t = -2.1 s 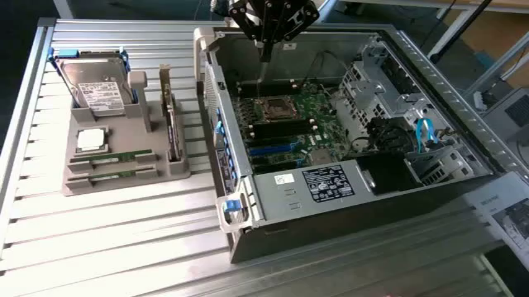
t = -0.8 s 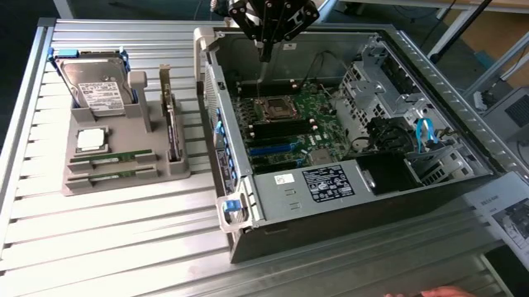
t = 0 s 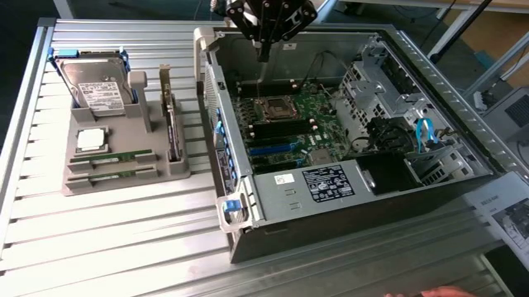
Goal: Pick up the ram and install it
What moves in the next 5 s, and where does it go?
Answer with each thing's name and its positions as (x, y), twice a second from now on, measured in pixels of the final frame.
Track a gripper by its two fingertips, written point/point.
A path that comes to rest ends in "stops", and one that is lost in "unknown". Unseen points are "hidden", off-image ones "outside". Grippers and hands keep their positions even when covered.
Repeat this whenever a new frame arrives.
gripper: (246, 66)/(245, 66) (241, 66)/(241, 66) (236, 66)/(236, 66) (231, 66)/(231, 66) (225, 67)/(225, 67) (219, 67)/(219, 67) (213, 67)/(213, 67) (207, 67)/(207, 67) (201, 67)/(201, 67) (196, 68)/(196, 68) (190, 68)/(190, 68)

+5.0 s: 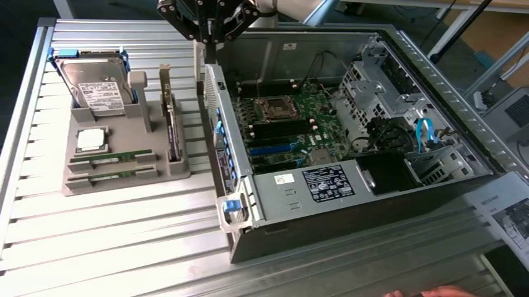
gripper: (190, 68)/(190, 68) (185, 68)/(185, 68) (179, 68)/(179, 68) (172, 69)/(172, 69) (162, 69)/(162, 69) (154, 69)/(154, 69) (146, 69)/(146, 69) (137, 70)/(137, 70) (130, 70)/(130, 70) (120, 70)/(120, 70) (112, 71)/(112, 71)

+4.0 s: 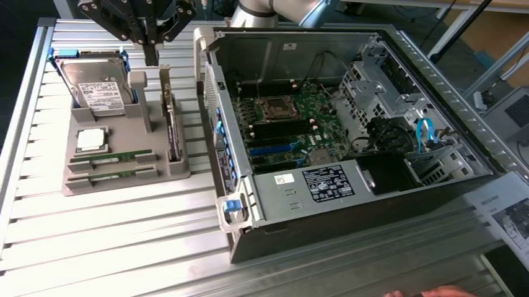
gripper: (130, 70)/(130, 70) (120, 70)/(120, 70) (112, 71)/(112, 71) (104, 71)/(104, 71) (97, 71)/(97, 71) (90, 71)/(89, 71) (81, 72)/(81, 72) (74, 72)/(74, 72) stops

